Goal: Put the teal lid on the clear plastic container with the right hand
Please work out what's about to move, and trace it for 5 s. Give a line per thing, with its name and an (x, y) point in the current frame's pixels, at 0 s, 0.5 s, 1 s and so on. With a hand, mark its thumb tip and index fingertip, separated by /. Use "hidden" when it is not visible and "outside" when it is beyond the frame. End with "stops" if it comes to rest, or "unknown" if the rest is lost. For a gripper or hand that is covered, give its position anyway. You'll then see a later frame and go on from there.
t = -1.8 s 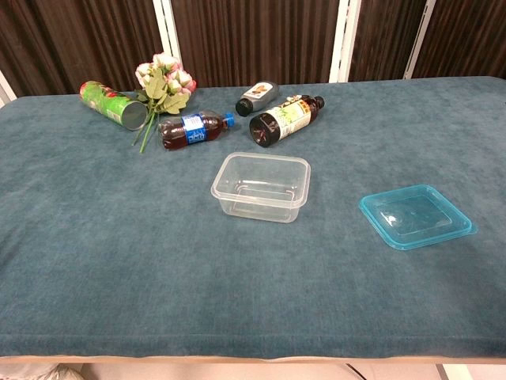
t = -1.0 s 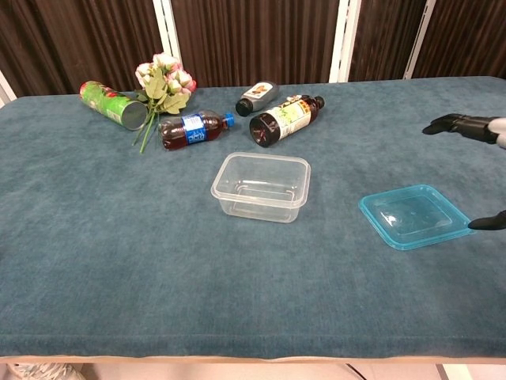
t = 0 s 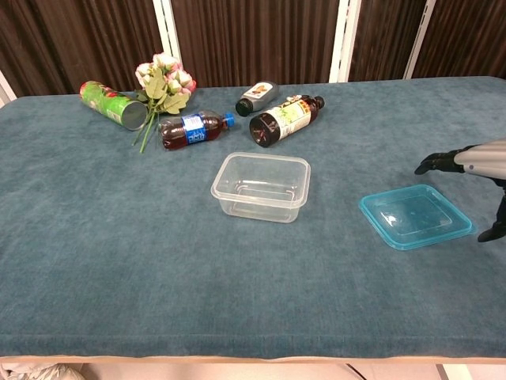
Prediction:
teal plastic lid: (417, 216) (417, 216) (417, 216) (417, 216) (418, 218) (420, 211) (416, 186) (366, 153) (313, 144) (285, 149) (266, 158)
right robot hand: (478, 240)/(416, 173) (461, 246)/(398, 182) (446, 249)/(381, 187) (437, 251)/(372, 190) (436, 252)/(373, 192) (435, 245)/(376, 183) (428, 223)/(376, 154) (367, 193)/(335, 112) (306, 182)/(294, 100) (276, 184)/(273, 109) (256, 191)/(255, 120)

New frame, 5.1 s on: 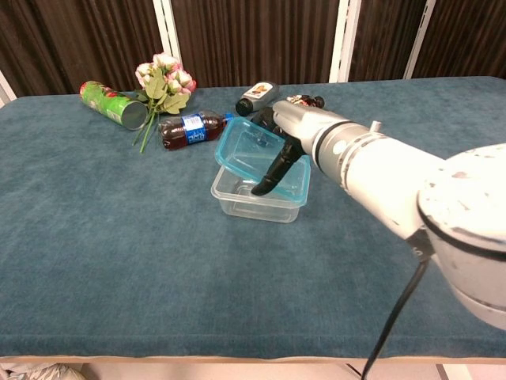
teal plastic lid: (263, 160) (256, 162) (257, 165) (260, 162) (263, 165) (261, 174) (262, 174) (262, 174) (262, 174) (261, 175) (260, 178)
right robot hand: (252, 192)/(251, 122) (245, 196)/(247, 128) (246, 197)/(248, 131) (250, 195)/(250, 127) (253, 197)/(251, 128) (251, 200)/(255, 136) (247, 201)/(244, 127) (249, 185)/(242, 136) (252, 179)/(244, 147) (255, 184)/(246, 157) (252, 188)/(243, 162)

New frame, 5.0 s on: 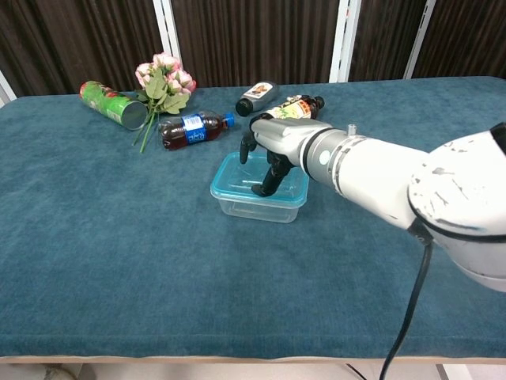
right robot hand: (252, 188)/(243, 162) (255, 180)/(244, 164) (255, 189)/(243, 163) (252, 201)/(235, 167) (247, 214)/(225, 178) (240, 228)/(215, 191) (241, 234)/(214, 198) (244, 236)/(216, 200) (255, 232)/(225, 193) (285, 234)/(254, 196) (288, 237)/(257, 198)

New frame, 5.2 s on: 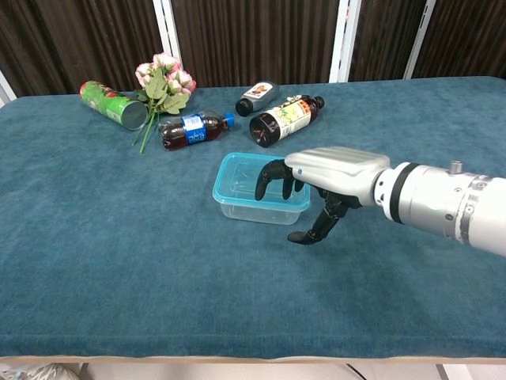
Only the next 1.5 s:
right robot hand: (289, 237)/(258, 199) (289, 238)/(259, 199) (315, 192)/(281, 125) (485, 194)/(464, 85)

